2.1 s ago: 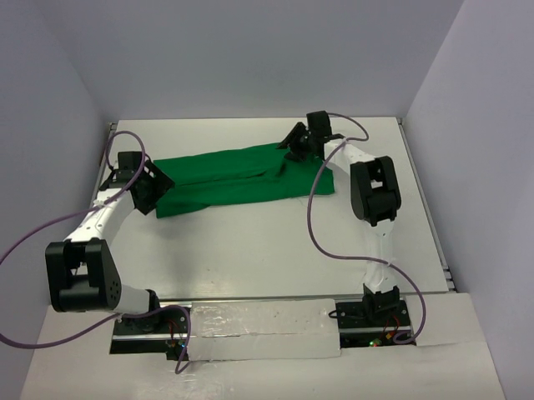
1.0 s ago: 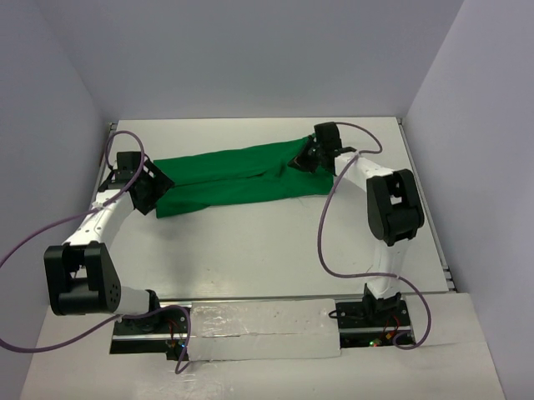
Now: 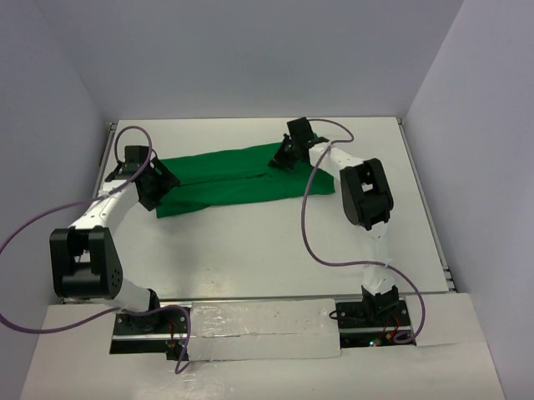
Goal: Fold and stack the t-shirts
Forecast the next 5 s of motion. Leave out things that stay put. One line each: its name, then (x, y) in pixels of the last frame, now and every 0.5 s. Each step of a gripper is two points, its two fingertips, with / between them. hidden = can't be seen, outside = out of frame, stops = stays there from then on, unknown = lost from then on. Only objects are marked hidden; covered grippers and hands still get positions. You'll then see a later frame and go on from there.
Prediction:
green t-shirt: (243, 176) (243, 176) (245, 183) (249, 193) (250, 195) (250, 195) (254, 196) stops
robot's left gripper: (161, 202)/(178, 186) (165, 177)/(181, 163) (169, 195)/(183, 181) (223, 246)/(241, 232) (211, 229)/(232, 215) (180, 217)/(200, 203) (189, 232)/(207, 219) (216, 268)/(233, 257) (212, 270)/(226, 260) (208, 267)/(226, 254) (209, 265)/(223, 256)
robot's right gripper: (269, 164)/(269, 164) (315, 165)/(315, 165) (305, 188)/(305, 189) (289, 148)/(290, 150) (302, 165)/(313, 176) (268, 246)/(280, 252) (279, 258)/(279, 258) (287, 258)/(295, 261) (285, 261)/(292, 264) stops

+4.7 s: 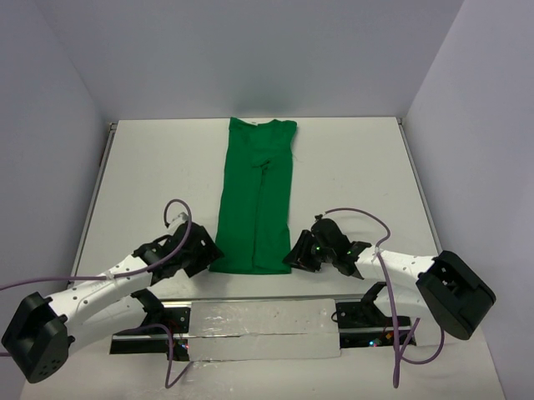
green t-shirt: (257, 198) (257, 198) (256, 199) (256, 199) (259, 184) (259, 172) (259, 167) stops
robot's left gripper: (206, 266)/(222, 254) (214, 262)/(225, 254) (216, 262)/(217, 262) (217, 262)/(217, 262) (225, 242)/(225, 242) (233, 188)/(233, 188) (233, 162)/(235, 161) (213, 167)/(231, 153) (216, 199)/(228, 191) (219, 190)/(228, 186) (224, 191)/(226, 190)
robot's right gripper: (284, 261)/(291, 265) (283, 261)/(290, 265) (286, 262)/(294, 266) (283, 270)/(286, 271) (293, 240)/(293, 240) (292, 191)/(292, 191) (285, 164)/(286, 164) (286, 159)/(304, 168) (295, 195)/(305, 200) (288, 186)/(297, 191) (290, 188)/(293, 190)

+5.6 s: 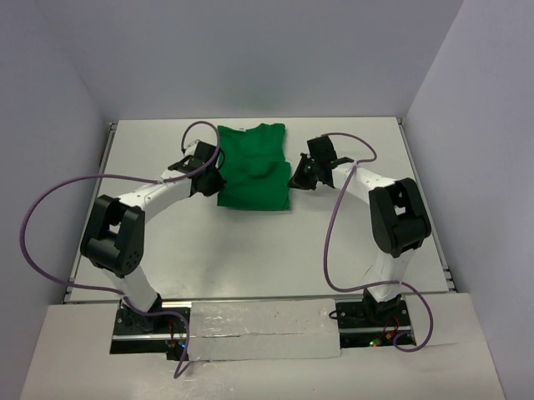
green t-shirt: (254, 168) (249, 174) (249, 174) (249, 174) (249, 174) (249, 175) (249, 176) (249, 176) (249, 176) (249, 176) (249, 182)
robot's left gripper: (220, 188)/(220, 188) (215, 208)/(221, 204) (221, 197)/(224, 195) (218, 202)/(226, 196) (221, 199)/(221, 199) (217, 200)/(217, 200) (211, 214)/(220, 208) (203, 220)/(219, 207) (218, 224)/(228, 213) (224, 220)/(224, 220) (223, 221)/(223, 221)
robot's right gripper: (289, 185)/(289, 185) (283, 191)/(283, 191) (282, 194)/(282, 194) (282, 194)/(282, 194) (283, 194)/(283, 194) (283, 190)/(283, 190) (281, 193)/(287, 195) (282, 206)/(297, 214) (280, 206)/(291, 215) (284, 213)/(285, 214) (285, 211)/(285, 211)

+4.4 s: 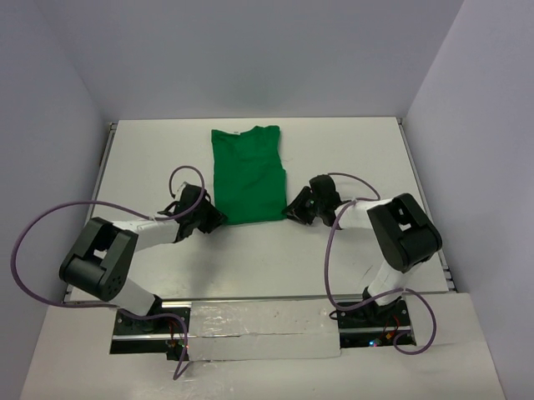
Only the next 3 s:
green t-shirt: (249, 177) (249, 177) (248, 200) (245, 205) (243, 194) (242, 190) (243, 188)
robot's left gripper: (221, 221)/(226, 216) (223, 218)/(223, 218) (227, 244)/(227, 244) (219, 240)/(219, 240) (209, 190)/(209, 190) (203, 159)/(216, 146) (177, 150)/(194, 135)
robot's right gripper: (283, 211)/(287, 215) (284, 212)/(284, 212) (288, 238)/(288, 238) (290, 219)/(290, 219) (280, 180)/(280, 180) (260, 141)/(273, 149) (277, 165)/(295, 174)

